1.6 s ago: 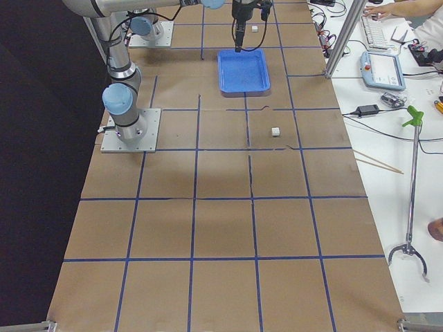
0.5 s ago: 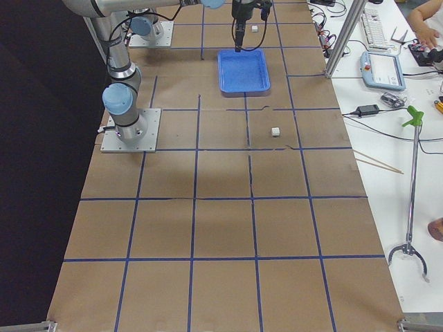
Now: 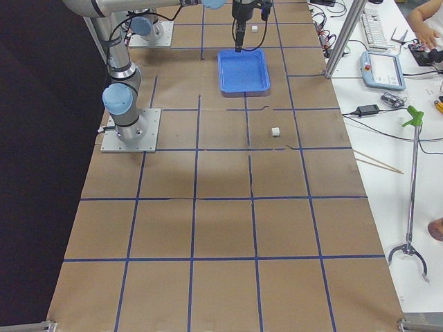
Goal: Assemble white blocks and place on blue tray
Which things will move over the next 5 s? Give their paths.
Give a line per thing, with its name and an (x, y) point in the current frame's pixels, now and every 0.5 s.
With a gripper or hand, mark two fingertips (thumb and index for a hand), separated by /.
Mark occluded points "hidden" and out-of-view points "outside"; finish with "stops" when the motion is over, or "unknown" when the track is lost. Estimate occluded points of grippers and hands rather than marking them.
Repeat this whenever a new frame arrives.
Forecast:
white block: (255, 28) hidden hidden hidden (255, 28) (255, 28) (254, 29) (252, 35) (249, 44) (242, 57) (240, 65)
robot's left gripper: outside outside/(248, 4) (257, 10)/(259, 18) (257, 16)/(257, 23) (255, 22)/(256, 29) (254, 27)/(254, 31) (254, 28)/(254, 31) (256, 32)/(252, 34) (251, 43)/(245, 44) (244, 59)/(238, 58) (242, 66)/(236, 66)
robot's right gripper: (239, 38)/(239, 52) (240, 39)/(245, 53) (238, 44)/(252, 55) (244, 66)/(264, 73) (259, 93)/(281, 95) (270, 104)/(291, 104) (270, 113)/(289, 112) (268, 121)/(287, 120) (266, 127)/(284, 126) (264, 130)/(282, 129) (265, 131)/(280, 130)

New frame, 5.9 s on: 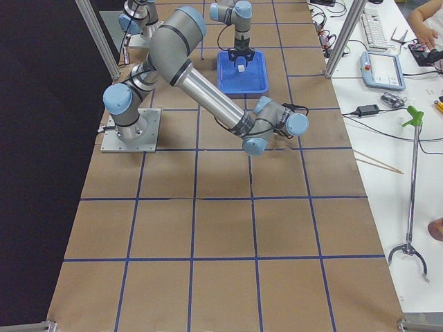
white block: hidden hidden hidden (256, 86) (252, 82) (248, 77) (244, 73) (243, 73) stops
human hand: (438, 37)/(434, 47) (438, 37)/(434, 47) (438, 37)/(434, 47) (438, 37)/(434, 47) (428, 36)/(422, 43) (416, 35)/(408, 38) (407, 35)/(395, 33) (410, 34)/(397, 32) (414, 34)/(398, 30) stops
robot's left gripper: (245, 66)/(235, 66) (248, 61)/(234, 62) (244, 41)/(228, 41) (238, 19)/(223, 20) (235, 8)/(225, 14) outside/(233, 1) outside stops
robot's right gripper: (273, 130)/(279, 129) (276, 122)/(284, 122) (266, 108)/(274, 108) (254, 86)/(261, 87) (248, 71)/(255, 71) (242, 68)/(249, 68) (241, 71)/(247, 71) (239, 72)/(245, 72) stops

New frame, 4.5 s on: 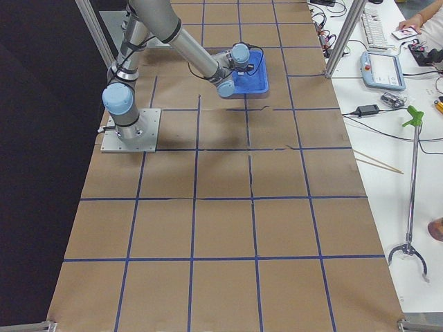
human hand: (417, 33)/(399, 29) (415, 32)/(398, 29) (411, 31)/(396, 30) (405, 29)/(392, 29) (403, 29)/(390, 27) (407, 31)/(393, 26) (425, 32)/(416, 33) (435, 33)/(429, 37) outside outside outside
robot's right gripper: (237, 71)/(243, 71) (237, 70)/(243, 71) (237, 71)/(243, 71) (237, 71)/(243, 72) (237, 71)/(243, 72) (237, 71)/(243, 72) (237, 71)/(243, 72) (237, 72)/(243, 72) (235, 71)/(244, 72) (234, 70)/(249, 71) (238, 64)/(254, 66)

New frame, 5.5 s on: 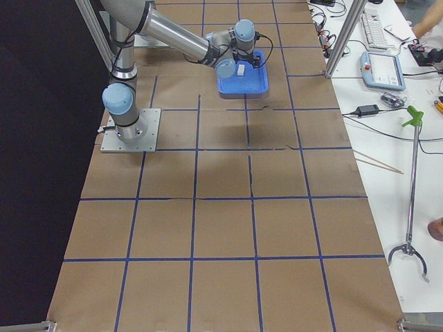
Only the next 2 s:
robot's right gripper: (237, 63)/(253, 67) (238, 65)/(252, 74) (245, 59)/(255, 72) (249, 50)/(256, 64) (245, 42)/(246, 57)

